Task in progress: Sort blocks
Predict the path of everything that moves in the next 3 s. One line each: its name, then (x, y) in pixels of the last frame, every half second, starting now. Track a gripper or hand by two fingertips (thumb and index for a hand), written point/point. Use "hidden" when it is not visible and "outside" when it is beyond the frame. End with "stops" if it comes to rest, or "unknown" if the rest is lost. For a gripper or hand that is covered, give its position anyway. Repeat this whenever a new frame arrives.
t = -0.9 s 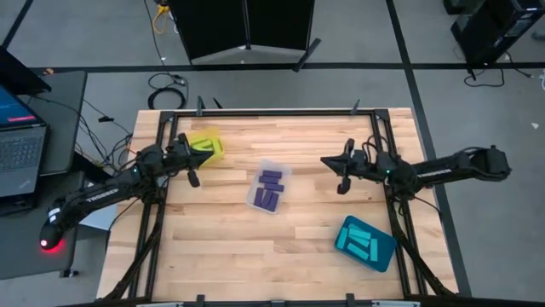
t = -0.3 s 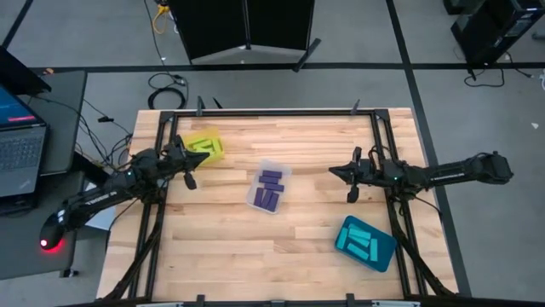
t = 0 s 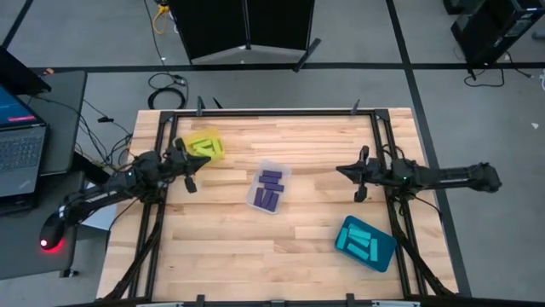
human hand: outside outside outside outside (0, 268)/(9, 263) (36, 229)/(53, 217) (37, 227)/(53, 217)
robot's right gripper: (335, 168)/(335, 168) (340, 177)/(340, 177) stops

